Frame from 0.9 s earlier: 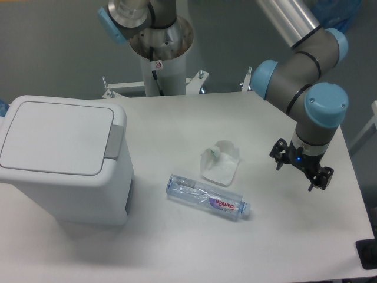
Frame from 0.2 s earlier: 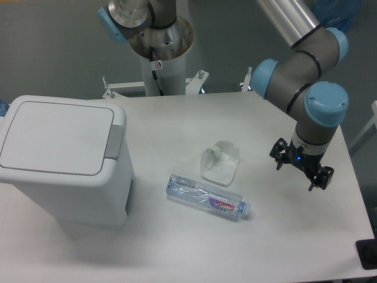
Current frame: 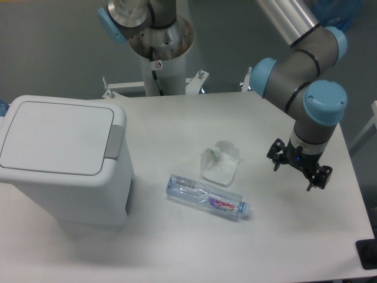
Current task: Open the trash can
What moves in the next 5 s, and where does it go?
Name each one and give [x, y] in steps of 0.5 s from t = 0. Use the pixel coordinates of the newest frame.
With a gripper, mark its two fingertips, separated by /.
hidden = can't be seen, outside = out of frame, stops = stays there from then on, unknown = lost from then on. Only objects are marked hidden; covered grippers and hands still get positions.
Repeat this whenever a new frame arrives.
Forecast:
white trash can lid: [57, 138] [57, 138] [57, 138] [57, 138] [57, 138] [57, 138] [57, 138] [57, 138] [57, 138] [57, 138] [47, 131]
gripper: [311, 187]/[281, 169] [286, 195]/[250, 184] [235, 213]/[192, 200] [183, 200]/[139, 178] [138, 178]/[98, 154] [143, 160]/[105, 137] [165, 160]/[126, 139] [164, 162]/[125, 141] [165, 167]/[126, 146] [163, 165]/[125, 144] [156, 167]/[118, 145]

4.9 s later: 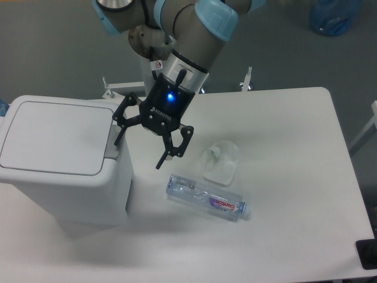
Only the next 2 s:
white trash can lid: [57, 138] [12, 106] [12, 111] stops
gripper: [156, 166]/[117, 144] [157, 169]/[119, 147] [157, 168]/[118, 146] [200, 170]/[159, 152] [280, 161]/[242, 153]

